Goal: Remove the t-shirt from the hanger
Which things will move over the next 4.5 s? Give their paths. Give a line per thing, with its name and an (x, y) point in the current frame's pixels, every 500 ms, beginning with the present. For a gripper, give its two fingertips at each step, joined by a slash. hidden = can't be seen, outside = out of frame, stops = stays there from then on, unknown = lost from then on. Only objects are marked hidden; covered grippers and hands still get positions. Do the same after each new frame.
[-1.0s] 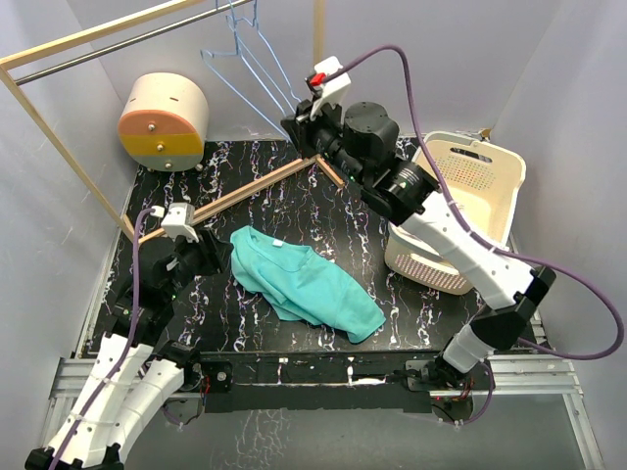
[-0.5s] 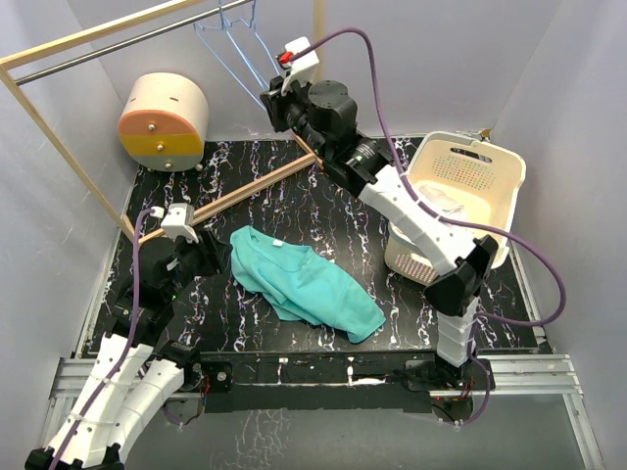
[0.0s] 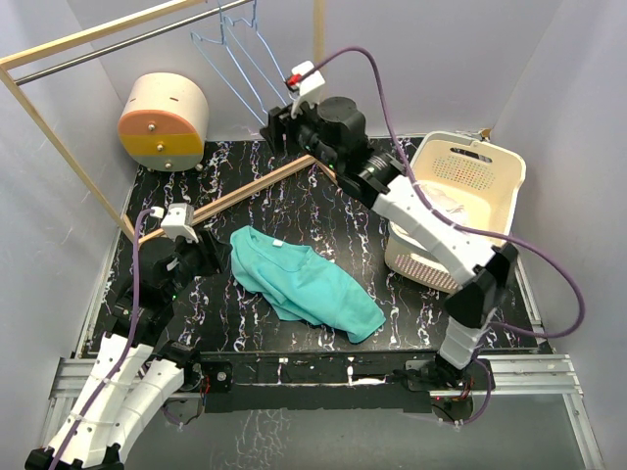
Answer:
teal t-shirt: (304, 283) (304, 283) (303, 283) (303, 283) (308, 276) (384, 169) (446, 168) (434, 224) stops
robot's right gripper: (261, 129)/(281, 118) (294, 247)/(318, 223) (284, 296)/(306, 273) (280, 292)/(304, 274) (303, 265)/(305, 263) (407, 111)/(410, 112) (458, 146)/(466, 149) (420, 174)/(457, 184) (383, 198)/(413, 202) (380, 193)/(407, 198)

